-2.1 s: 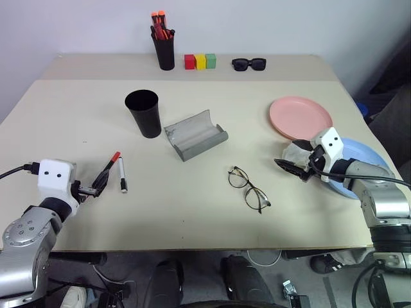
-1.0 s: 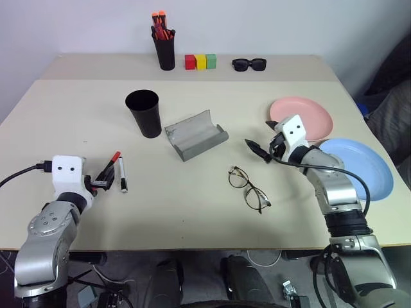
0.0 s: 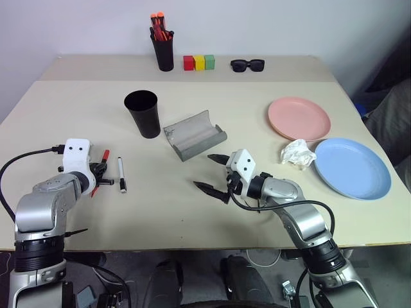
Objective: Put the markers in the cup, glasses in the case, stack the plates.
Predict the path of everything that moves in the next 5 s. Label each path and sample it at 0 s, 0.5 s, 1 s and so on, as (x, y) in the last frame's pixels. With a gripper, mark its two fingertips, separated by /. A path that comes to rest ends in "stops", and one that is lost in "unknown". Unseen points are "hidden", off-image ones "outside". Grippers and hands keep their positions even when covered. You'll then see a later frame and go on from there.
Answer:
red marker: (100, 173) (82, 111) (121, 43) (141, 70) (155, 111) stops
white marker with black cap: (122, 175) (122, 175) hidden hidden hidden hidden hidden (141, 46) (146, 61) hidden hidden
left gripper: (105, 165)/(99, 165) (83, 103)/(79, 104) (124, 38)/(120, 40) (137, 51)/(129, 53) (125, 66)/(106, 70) (129, 156)/(118, 157) (107, 125)/(103, 126) (145, 47)/(140, 47) (151, 56)/(145, 56) (185, 83)/(172, 86) (215, 122)/(205, 123)
right gripper: (193, 182)/(207, 156) (195, 152)/(216, 130) (199, 133)/(224, 115) (201, 132)/(226, 115) (199, 141)/(222, 122) (203, 165)/(219, 141) (202, 161)/(219, 137) (193, 132)/(217, 111) (195, 134)/(219, 114) (219, 145)/(240, 123) (250, 159)/(268, 136)

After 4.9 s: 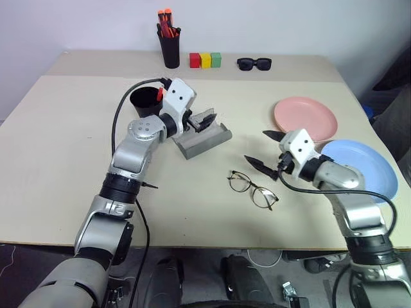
thin-framed eyeglasses: (252, 189) (252, 189) (252, 189) (252, 189) (252, 189) (252, 189) (247, 179) (239, 163) (230, 146) (204, 152) (196, 162)
gray glasses case: (197, 135) (197, 135) (202, 141) (201, 155) (200, 156) stops
left gripper: (216, 114)/(206, 119) (211, 151)/(200, 139) (205, 158)/(198, 151) (196, 177)/(193, 169) (195, 184)/(192, 167) (187, 172)/(185, 155) (179, 178)/(175, 161) (174, 186)/(167, 170) (168, 194)/(159, 179) (160, 188)/(149, 175) (159, 184)/(146, 171)
right gripper: (244, 155)/(262, 132) (272, 175)/(293, 152) (279, 183)/(302, 162) (272, 182)/(293, 161) (262, 182)/(283, 160) (246, 187)/(264, 164) (240, 176)/(255, 159) (236, 159)/(245, 149) (232, 142)/(235, 139) (205, 148)/(208, 142) (196, 160)/(198, 151)

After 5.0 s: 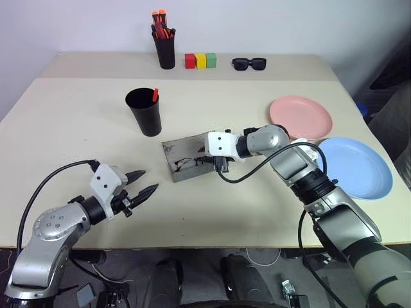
gray glasses case: (197, 157) (197, 157) (197, 157) (200, 162) (201, 169) stops
pink plate: (304, 119) (304, 119) (304, 119) (304, 119) (304, 119) (312, 119) (332, 118) (352, 118) (366, 147) (361, 170) (362, 171)
crumpled white tissue: (304, 155) (304, 155) (304, 155) (304, 155) (304, 155) hidden hidden (304, 155) (304, 155) (304, 155) (312, 152)
left gripper: (159, 184)/(146, 171) (174, 157)/(165, 151) (189, 130)/(184, 131) (194, 140)/(190, 139) (197, 155)/(193, 152) (200, 162)/(196, 160) (204, 156)/(201, 154) (209, 151)/(206, 149) (215, 148)/(212, 147) stops
right gripper: (196, 160)/(198, 151) (215, 169)/(220, 154) (234, 178)/(243, 157) (244, 174)/(256, 155) (255, 159)/(269, 142) (274, 140)/(289, 127) (298, 142)/(309, 133) (323, 143)/(328, 139) (320, 164)/(330, 150) (294, 172)/(311, 151) (299, 159)/(307, 151)

